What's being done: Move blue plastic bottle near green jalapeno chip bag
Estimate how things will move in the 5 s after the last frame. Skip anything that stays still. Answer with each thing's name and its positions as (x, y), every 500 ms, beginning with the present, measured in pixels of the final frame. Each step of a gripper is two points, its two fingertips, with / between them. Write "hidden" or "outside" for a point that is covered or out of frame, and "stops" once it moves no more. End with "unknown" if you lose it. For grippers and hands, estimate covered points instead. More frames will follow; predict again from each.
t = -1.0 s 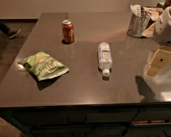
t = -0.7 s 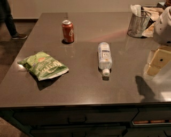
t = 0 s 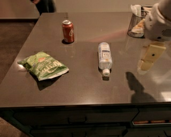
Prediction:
clear plastic bottle with blue label: (105, 58) (105, 58) (105, 58) (105, 58) (105, 58) (105, 58) (105, 58) (103, 55) (103, 51) (102, 51) (96, 56)
robot gripper: (132, 31)/(142, 73) (118, 29)/(134, 67) (109, 31)/(130, 65) (101, 35)/(127, 65) (96, 40)/(123, 67) (91, 46)/(120, 71) (86, 48)/(114, 70) (88, 48)/(112, 66) (95, 50)/(108, 62) (93, 50)/(107, 61) (87, 55)/(101, 67)

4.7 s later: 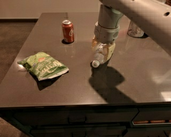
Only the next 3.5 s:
clear plastic bottle with blue label: (102, 50) (93, 59) (84, 67) (76, 70) (70, 71) (67, 71) (68, 72) (69, 73)
robot gripper: (93, 50)/(106, 61) (84, 58)/(98, 70) (75, 66)/(90, 79) (65, 69)/(79, 81) (58, 70)/(72, 81) (55, 70)/(68, 81) (51, 68)/(71, 83) (48, 66)/(73, 85)

